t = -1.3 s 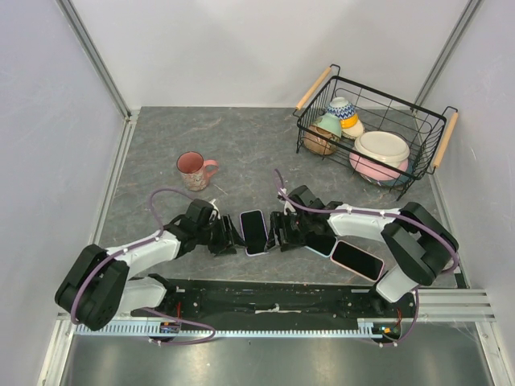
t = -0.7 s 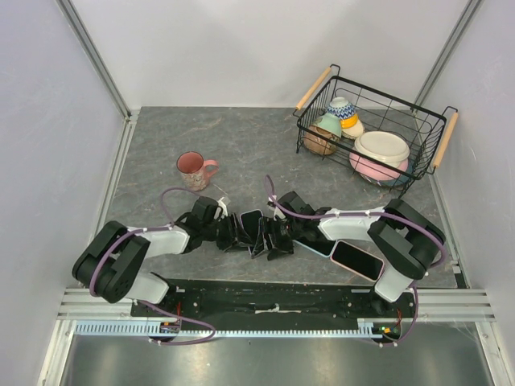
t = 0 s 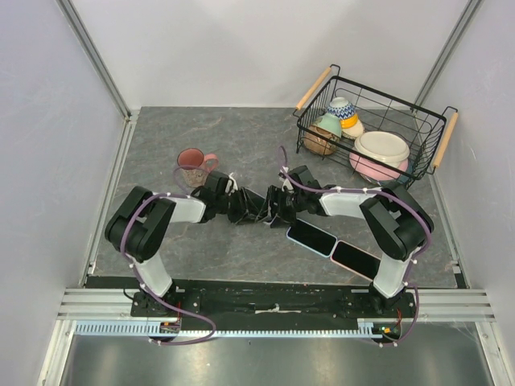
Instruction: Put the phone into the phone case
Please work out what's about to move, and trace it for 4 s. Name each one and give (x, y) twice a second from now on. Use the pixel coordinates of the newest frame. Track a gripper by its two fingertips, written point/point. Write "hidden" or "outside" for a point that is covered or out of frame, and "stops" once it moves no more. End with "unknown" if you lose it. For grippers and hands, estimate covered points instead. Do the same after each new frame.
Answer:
robot's left gripper: (258, 220)/(263, 217) (255, 217)/(263, 213) (241, 223)/(250, 220) (219, 222)/(234, 221) (207, 221)/(226, 220) (203, 214)/(224, 211) (193, 208)/(216, 202) (174, 206)/(197, 195) (174, 213)/(197, 202)
robot's right gripper: (257, 220)/(271, 225) (264, 216)/(279, 219) (274, 214)/(292, 215) (294, 212)/(317, 210) (305, 213)/(330, 211) (314, 212)/(341, 210) (328, 208)/(356, 209) (340, 206)/(368, 210) (340, 205)/(367, 211)

